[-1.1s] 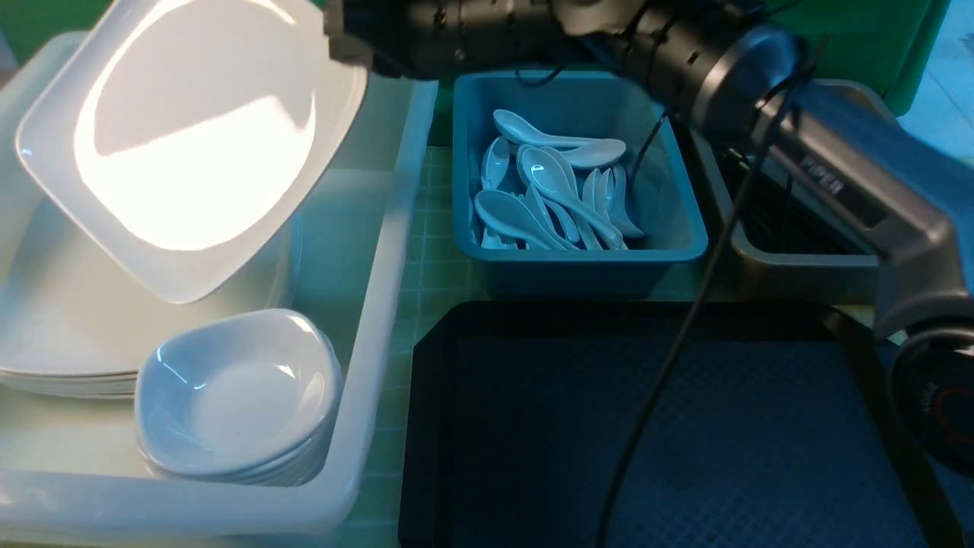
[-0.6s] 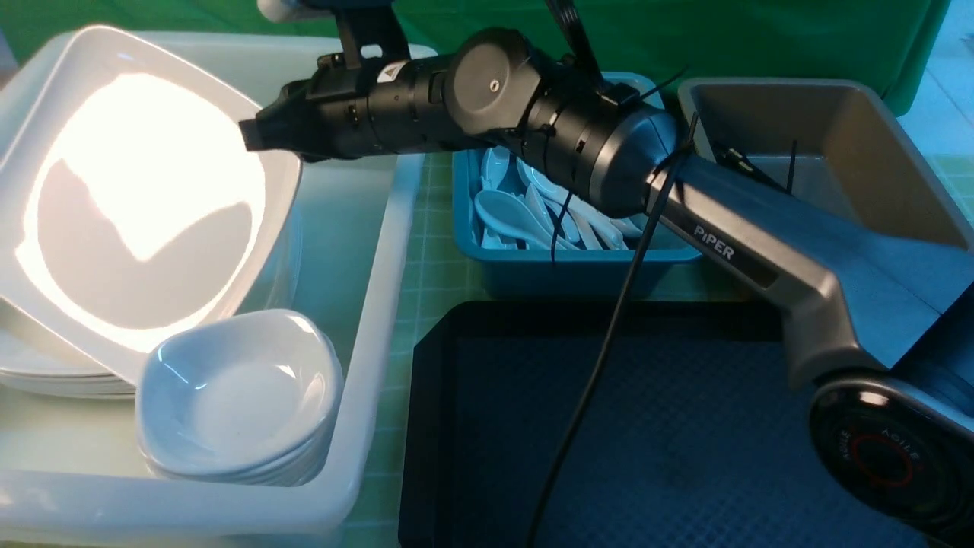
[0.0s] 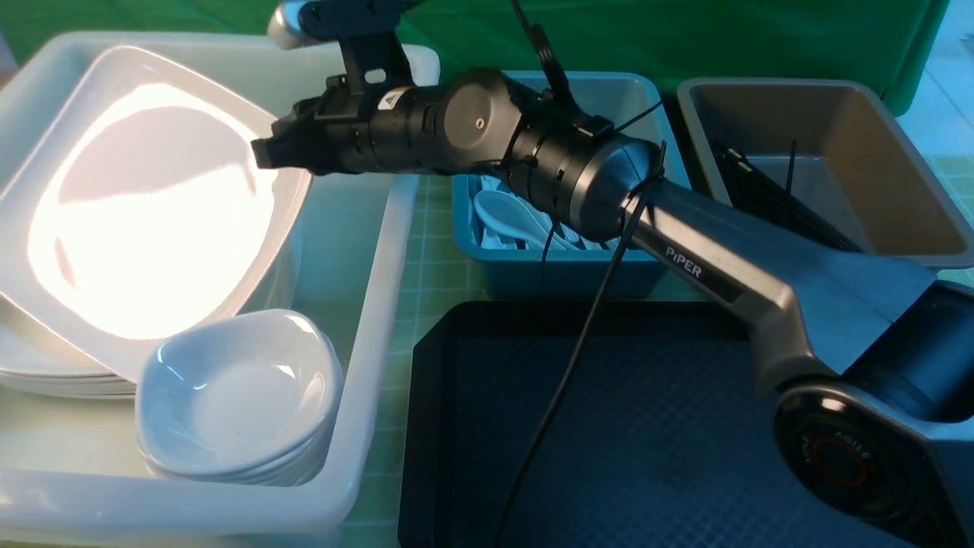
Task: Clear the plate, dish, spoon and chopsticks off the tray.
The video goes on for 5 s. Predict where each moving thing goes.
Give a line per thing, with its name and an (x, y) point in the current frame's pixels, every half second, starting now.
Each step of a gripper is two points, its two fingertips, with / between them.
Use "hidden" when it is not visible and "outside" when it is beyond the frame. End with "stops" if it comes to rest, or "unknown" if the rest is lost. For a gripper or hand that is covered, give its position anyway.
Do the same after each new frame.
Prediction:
white square plate: (148, 215) (148, 217) (147, 221) (139, 231) (130, 254) (142, 271) stops
robot's left gripper: outside outside outside outside outside outside outside (62, 241)/(63, 240) (138, 254)/(138, 254) (127, 245)/(128, 245) (127, 243)/(128, 243)
robot's right gripper: (281, 137)/(285, 137) (294, 142)/(297, 142) (287, 163)/(291, 162) (267, 218)/(288, 210) (220, 298)/(250, 284) (203, 278)/(255, 247) (481, 31)/(483, 30) outside outside outside outside

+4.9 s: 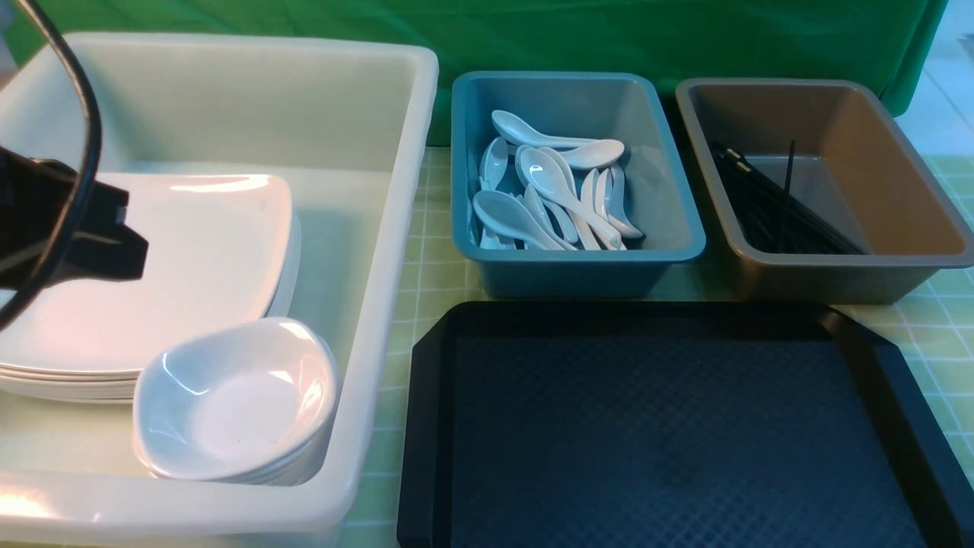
robot's left gripper: (127, 243)/(128, 243) (126, 243)/(128, 243) (126, 243)/(128, 243) (126, 254)/(128, 254) (50, 288)/(52, 288) outside outside outside (23, 466)/(25, 466) stops

